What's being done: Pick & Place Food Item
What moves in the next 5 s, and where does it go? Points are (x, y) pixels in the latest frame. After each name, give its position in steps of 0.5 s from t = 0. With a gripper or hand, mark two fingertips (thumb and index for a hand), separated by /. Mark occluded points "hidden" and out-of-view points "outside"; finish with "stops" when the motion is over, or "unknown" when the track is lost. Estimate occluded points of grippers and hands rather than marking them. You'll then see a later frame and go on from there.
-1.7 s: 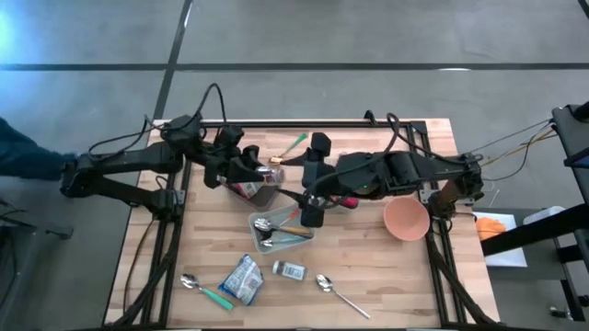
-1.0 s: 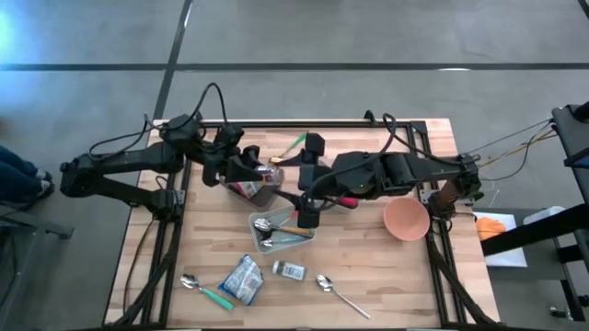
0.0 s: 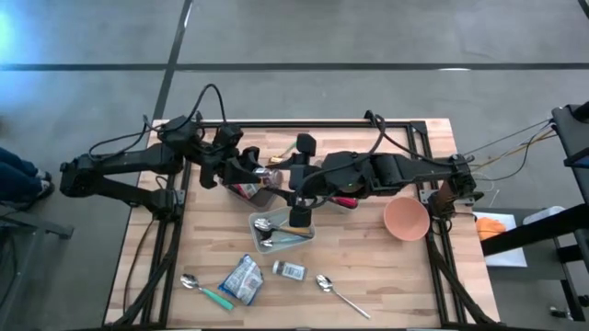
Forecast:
small glass jar with metal lid: (267, 177) (267, 176) (268, 176) (267, 179) (269, 179) (279, 176) hidden hidden hidden (345, 160) hidden
robot's left gripper: (270, 174)/(262, 178) (271, 173)/(263, 177) (270, 175)/(262, 179) (270, 176)/(262, 180) (274, 174)/(259, 181) (266, 173)/(252, 178) (261, 172)/(249, 177) stops
robot's right gripper: (264, 190)/(266, 174) (268, 195)/(270, 170) (269, 195)/(271, 172) (269, 192)/(270, 176) (269, 194)/(270, 178) (286, 177)/(290, 163) (324, 156)/(332, 148) (352, 171)/(359, 164) (360, 187)/(367, 180) (357, 186)/(364, 179) (356, 188)/(361, 181)

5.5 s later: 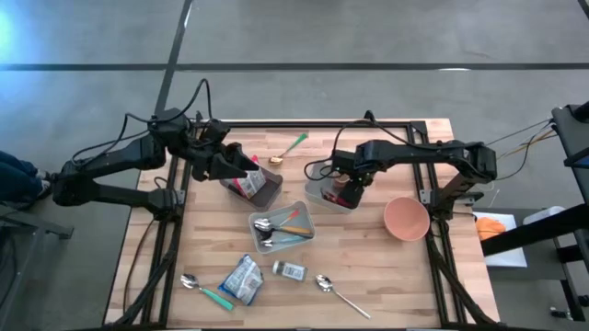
robot's left gripper: (259, 169)/(247, 176) (259, 169)/(247, 176) (259, 169)/(248, 175) (259, 169)/(248, 175) (259, 169)/(248, 175) (259, 171)/(249, 176) (253, 192)/(249, 198) (236, 227)/(244, 233) (237, 246)/(242, 252) (235, 249)/(243, 254) (239, 259)/(246, 266)
robot's right gripper: (354, 190)/(360, 182) (353, 193)/(358, 186) (352, 195)/(357, 186) (351, 196)/(357, 187) (353, 196)/(359, 186) (359, 189)/(365, 179) (347, 191)/(352, 180) (347, 202)/(351, 190) stops

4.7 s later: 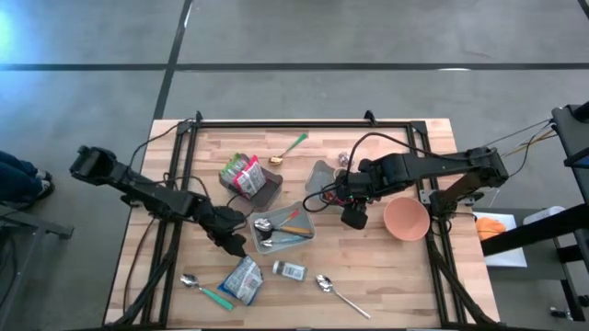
blue and silver snack bag: (242, 280) (242, 280) (242, 280) (241, 280) (239, 280) (236, 266) (234, 263) (247, 232) (250, 187) (250, 177) (252, 176)
robot's left gripper: (237, 253)/(245, 259) (241, 261)/(247, 268) (243, 262)/(247, 268) (244, 265)/(245, 265) (243, 267)/(243, 268) (237, 261)/(237, 261) (233, 257)/(233, 257) (242, 224)/(242, 224) (242, 182)/(242, 182) (243, 171)/(243, 171) (247, 162)/(247, 162)

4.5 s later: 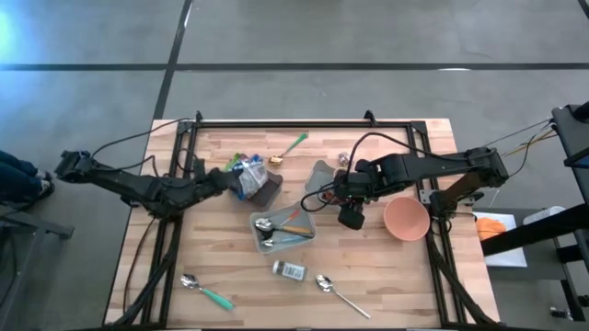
blue and silver snack bag: (250, 177) (252, 176) (254, 175) (256, 175) (259, 179) (263, 182) (264, 184) (264, 186) stops
robot's left gripper: (243, 171)/(243, 171) (247, 162)/(247, 162) (251, 167)/(251, 167) (253, 169)/(253, 169) (261, 174)/(261, 174) (262, 179)/(262, 179) (260, 184)/(260, 184) (258, 189)/(258, 189) (257, 191)/(261, 192) (258, 182)/(266, 186) (242, 174)/(251, 180)
robot's right gripper: (343, 206)/(347, 193) (343, 206)/(347, 193) (342, 206)/(346, 193) (342, 206)/(346, 193) (342, 206)/(345, 193) (340, 206)/(344, 193) (340, 206)/(344, 193) (340, 206)/(344, 193) (340, 206)/(344, 193) (339, 205)/(343, 192) (326, 186)/(331, 174)

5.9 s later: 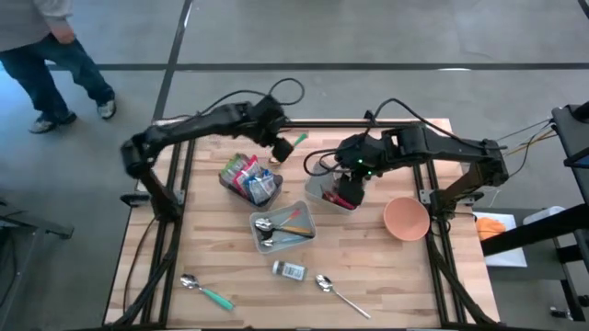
human hand: (74, 35)/(70, 42) (60, 41)/(54, 49) outside outside outside outside outside outside outside outside outside
robot's left gripper: (278, 140)/(286, 148) (281, 144)/(289, 151) (281, 146)/(291, 151) (282, 149)/(288, 152) (277, 153)/(284, 156) (280, 156)/(282, 157) (279, 156)/(279, 156) (275, 150)/(275, 150) (277, 156)/(279, 157) (276, 154)/(282, 158) (278, 159)/(280, 160)
robot's right gripper: (337, 182)/(342, 169) (348, 176)/(352, 163) (350, 175)/(354, 162) (351, 175)/(356, 162) (353, 174)/(358, 161) (354, 174)/(360, 162) (356, 174)/(361, 162) (356, 175)/(361, 163) (356, 176)/(361, 164) (356, 179)/(361, 166) (358, 189)/(361, 177)

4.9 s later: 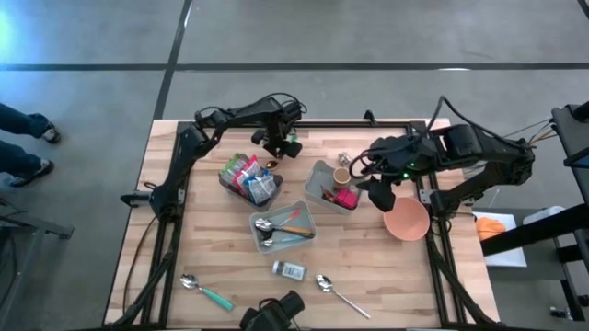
gold spoon with green handle: (282, 152) (282, 153) (281, 149) (281, 152) (277, 163) (276, 195) (278, 217) (280, 220) (280, 225) stops
robot's left gripper: (277, 159)/(282, 160) (278, 160)/(278, 160) (279, 153)/(279, 153) (274, 150)/(274, 150) (269, 155)/(269, 155) (271, 204)/(271, 204) (276, 223)/(276, 223) (273, 223)/(273, 223) (274, 226)/(274, 226) (269, 227)/(269, 227) (269, 224)/(269, 225)

